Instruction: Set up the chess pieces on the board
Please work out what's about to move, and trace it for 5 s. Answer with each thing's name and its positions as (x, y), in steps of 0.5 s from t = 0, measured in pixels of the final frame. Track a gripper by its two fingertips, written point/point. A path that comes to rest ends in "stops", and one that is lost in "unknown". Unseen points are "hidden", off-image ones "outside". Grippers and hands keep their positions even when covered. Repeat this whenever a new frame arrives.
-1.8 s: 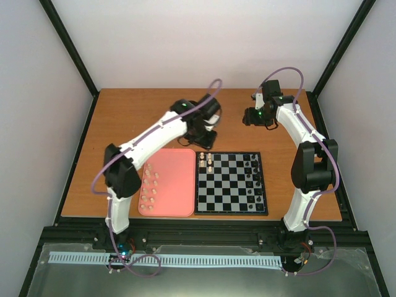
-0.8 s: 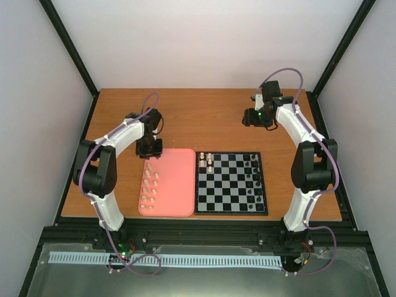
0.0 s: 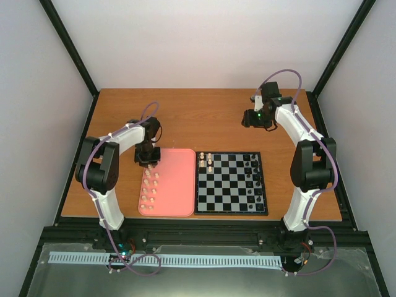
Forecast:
white chess bishop: (149, 166) (156, 161) (163, 155) (188, 163) (198, 168) (202, 169) stops
robot's left gripper: (148, 167)/(154, 166) (148, 167)/(151, 166) (154, 157)/(156, 157) (192, 163)/(194, 163) (197, 168)/(200, 169) (203, 169)/(205, 170) (203, 169)/(205, 170) (200, 168)/(207, 171) (189, 156)/(201, 160) (151, 166)/(163, 167) (154, 169)/(163, 170)
robot's right gripper: (243, 124)/(255, 125) (243, 124)/(256, 124) (244, 113)/(265, 115) (258, 115)/(279, 119) (262, 114)/(284, 119) (263, 116)/(284, 121) (262, 116)/(283, 121) (261, 116)/(282, 121) stops

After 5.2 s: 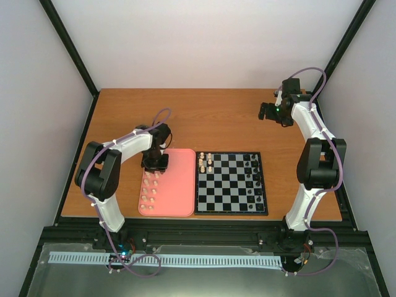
white chess pawn: (157, 175) (157, 175) (157, 175) (162, 173) (193, 169) (207, 176) stops
robot's left gripper: (154, 172)/(162, 173) (155, 174)/(161, 174) (157, 175)/(159, 175) (158, 172)/(160, 172) (193, 168)/(195, 168) (208, 175)/(209, 176) (209, 175)/(211, 176) (211, 175)/(212, 176) (210, 174)/(214, 176) (201, 155)/(213, 162) (142, 161)/(157, 161)

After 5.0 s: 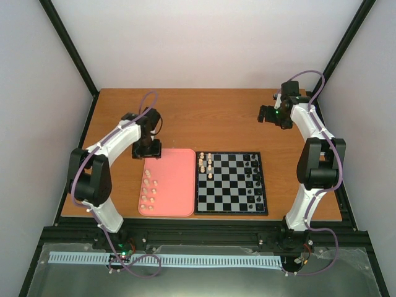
tall white chess piece: (147, 173) (147, 173) (147, 173) (150, 171) (159, 164) (173, 167) (188, 171) (201, 174) stops
robot's left gripper: (143, 159)/(159, 158) (143, 170)/(156, 169) (143, 172)/(153, 171) (147, 173)/(150, 173) (155, 164)/(158, 164) (192, 175)/(195, 176) (199, 173)/(202, 174) (202, 173)/(205, 174) (201, 174)/(204, 175) (199, 174)/(207, 176) (196, 169)/(207, 172)

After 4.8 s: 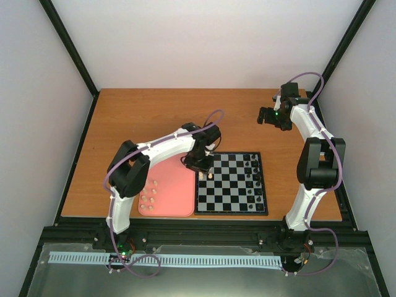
white chess pawn: (155, 183) (155, 183) (155, 183) (155, 183) (155, 183) (155, 183) hidden hidden hidden (208, 184) (208, 183)
robot's left gripper: (198, 172)/(207, 175) (180, 160)/(192, 163) (142, 173)/(155, 173) (152, 174)/(163, 174) (154, 178)/(164, 178) (151, 180)/(159, 180) (153, 183)/(158, 183) (155, 183)/(157, 183) (178, 176)/(181, 177) (203, 183)/(205, 184) (210, 183)/(212, 184)

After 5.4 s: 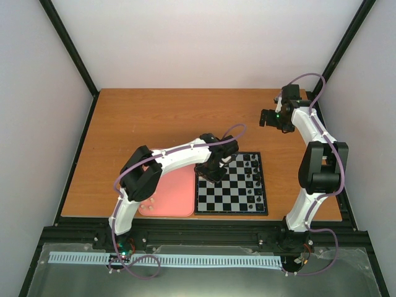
tall white chess piece: hidden hidden hidden hidden hidden hidden (146, 184) (146, 184) (146, 184) (150, 180) (166, 175)
robot's left gripper: (211, 181)/(213, 182) (210, 182)/(212, 183) (209, 182)/(212, 185) (207, 181)/(214, 186) (197, 165)/(209, 171) (143, 174)/(156, 174) (142, 183)/(154, 183) (143, 183)/(152, 182) (144, 184)/(151, 183) (147, 180)/(150, 180) (167, 174)/(170, 174)

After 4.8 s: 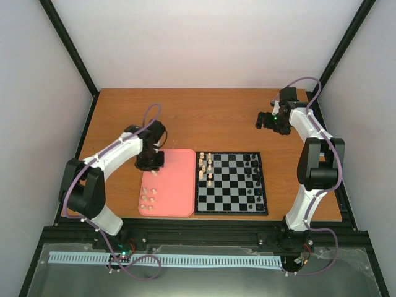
tall white chess piece: (154, 172) (188, 180) (199, 186) (203, 186) stops
robot's left gripper: (155, 171)/(158, 171) (190, 179)/(193, 180) (200, 184)/(203, 185) (204, 184)/(207, 185) (202, 182)/(205, 184) (202, 182)/(204, 184) (203, 179)/(206, 181) (203, 180)/(206, 181) (202, 180)/(206, 183) (200, 177)/(205, 181) (191, 163)/(204, 169)

